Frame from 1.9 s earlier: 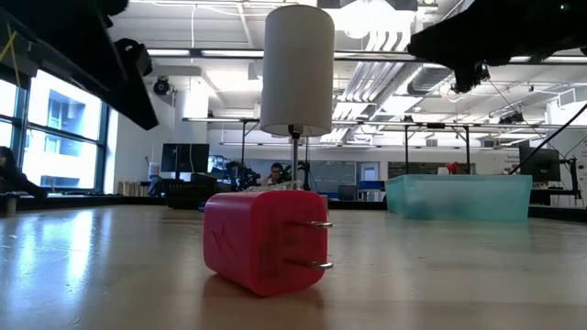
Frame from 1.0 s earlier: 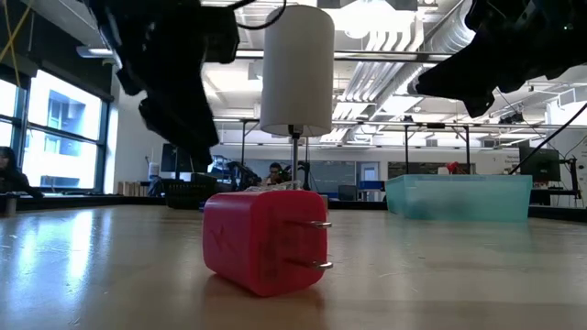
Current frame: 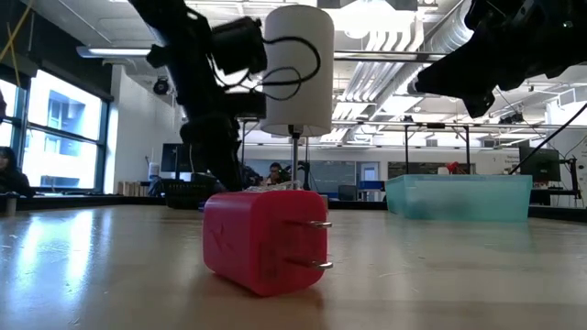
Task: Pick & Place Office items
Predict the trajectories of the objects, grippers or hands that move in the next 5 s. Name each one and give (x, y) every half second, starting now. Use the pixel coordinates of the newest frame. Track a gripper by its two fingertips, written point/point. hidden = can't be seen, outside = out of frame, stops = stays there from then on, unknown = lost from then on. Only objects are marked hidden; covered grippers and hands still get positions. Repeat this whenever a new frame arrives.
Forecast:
small flat black item: hidden hidden hidden hidden hidden hidden (179, 140) (179, 159) (181, 172) (184, 180) (186, 183)
robot's left gripper: (238, 188)/(235, 193) (243, 210)/(239, 219) (241, 216)/(239, 222) (239, 219)/(239, 222) (224, 174)/(223, 176) (196, 124)/(203, 125) (169, 137)/(180, 139) (173, 159)/(186, 160) (175, 174)/(188, 175) (182, 178)/(195, 178) (188, 177)/(200, 177)

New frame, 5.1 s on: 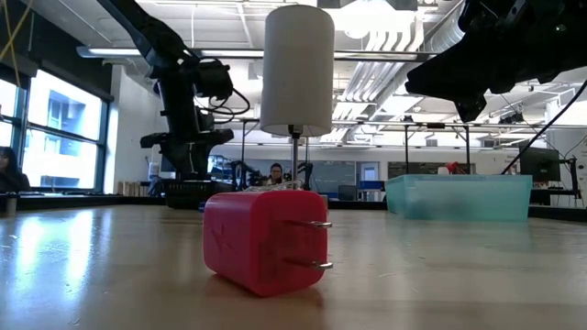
robot's left gripper: (188, 177)/(200, 177) (187, 177)/(201, 177) (188, 177)/(201, 177) (183, 187)/(197, 188) (184, 188)/(197, 189) (182, 187)/(201, 190) (199, 140)/(216, 138) (214, 80)/(217, 63) outside (208, 51)/(127, 10) (255, 141)/(183, 116)
robot's right gripper: (406, 80)/(404, 87) (406, 80)/(404, 87) (406, 80)/(404, 87) (406, 80)/(404, 87) (406, 80)/(404, 87) (406, 81)/(404, 88) (406, 81)/(404, 88) (406, 81)/(404, 88) (404, 71)/(402, 78) (404, 69)/(402, 77) (405, 66)/(403, 74)

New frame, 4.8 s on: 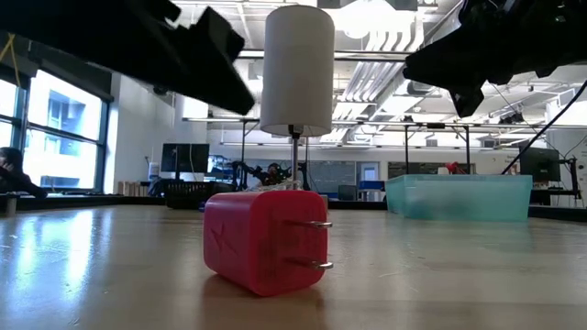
red USB wall charger: (266, 243) (266, 243) (268, 241) (270, 239) (272, 237) (298, 163) (307, 59) (306, 64) (316, 68) (311, 83) (314, 68)
robot's left gripper: (243, 108)/(175, 81) (276, 189)/(210, 179) (289, 215)/(217, 204) (290, 248)/(220, 247) (291, 244)/(252, 242) (314, 185)/(287, 176) (320, 57)/(314, 53) (315, 66)/(310, 65) (315, 66)/(321, 66) (314, 73)/(321, 75) (316, 59)/(323, 59)
robot's right gripper: (404, 65)/(402, 74) (406, 65)/(404, 74) (406, 68)/(404, 76) (406, 68)/(404, 76) (406, 68)/(404, 76) (408, 66)/(405, 75) (426, 35)/(420, 49) (412, 32)/(393, 83) outside/(337, 76) (323, 25)/(324, 99) (327, 48)/(330, 119)

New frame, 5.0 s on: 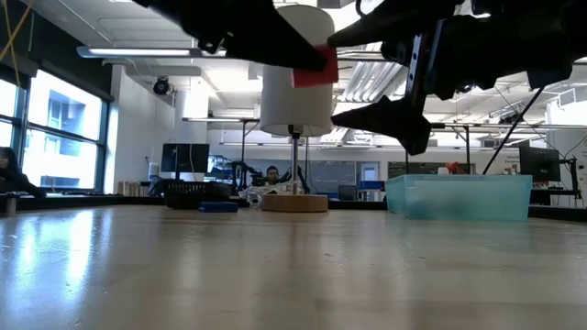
red USB wall charger: (315, 67) (321, 70) (325, 75) (330, 79) (331, 80) (332, 80) (333, 85) (336, 96) (374, 111) (436, 103) (463, 140)
robot's left gripper: (315, 60)/(322, 61) (322, 71)/(329, 69) (330, 80)/(337, 78) (331, 81)/(338, 80) (330, 82)/(337, 81) (330, 83)/(340, 79) (329, 83)/(340, 77) (326, 75)/(340, 65) (308, 85)/(317, 66) (284, 92)/(265, 73) (273, 104)/(249, 89)
robot's right gripper: (327, 48)/(330, 119) (321, 40)/(324, 110) (321, 36)/(323, 106) (321, 47)/(323, 99) (322, 60)/(323, 92) (323, 64)/(324, 93) (324, 65)/(324, 94) (326, 81)/(328, 107) (364, 111)/(369, 126) (429, 101)/(440, 106) (464, 159)/(479, 158)

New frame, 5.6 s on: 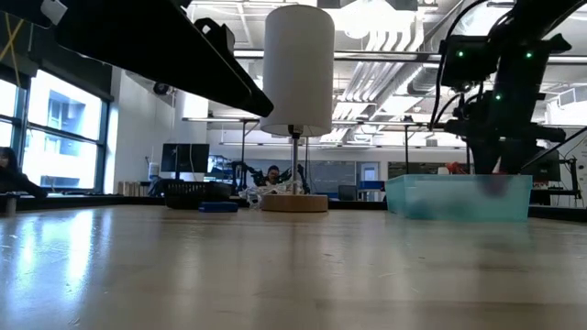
red USB wall charger: (493, 182) (494, 207) stops
robot's left gripper: (269, 111)/(245, 98) (268, 112)/(245, 98) (262, 119)/(230, 104) (247, 135)/(212, 127) (245, 140)/(210, 136) (248, 141)/(216, 137) (246, 141)/(213, 136) (235, 140)/(198, 126) (225, 137)/(178, 119) (227, 137)/(183, 120) (228, 136)/(185, 119)
robot's right gripper: (483, 184)/(501, 184) (465, 179)/(486, 180) (392, 133)/(403, 140) (382, 53)/(378, 73) outside/(444, 4) outside outside outside outside outside outside

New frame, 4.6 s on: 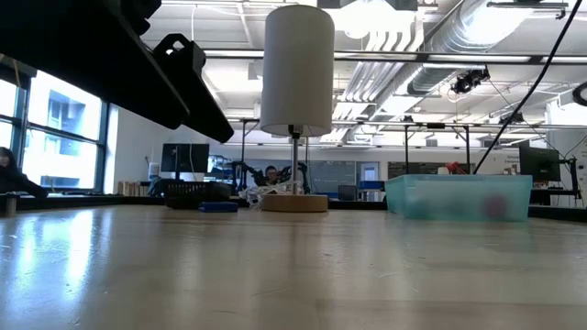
small dark block: hidden hidden hidden hidden hidden (430, 139) (432, 164) (432, 192) (418, 209) stops
robot's left gripper: (227, 137)/(183, 120) (229, 136)/(185, 119) (229, 136)/(185, 119) (210, 151)/(154, 140) (204, 97)/(152, 64) (198, 122)/(162, 110) (200, 136)/(180, 135) (196, 146)/(177, 145) (194, 128)/(177, 120) (208, 132)/(201, 132) (230, 142)/(227, 144)
robot's right gripper: outside outside outside outside (461, 129)/(469, 135) (427, 139)/(436, 136) (431, 170)/(439, 169) (434, 198)/(443, 198) (419, 199)/(442, 197) (402, 142)/(428, 136) (388, 83)/(406, 96)

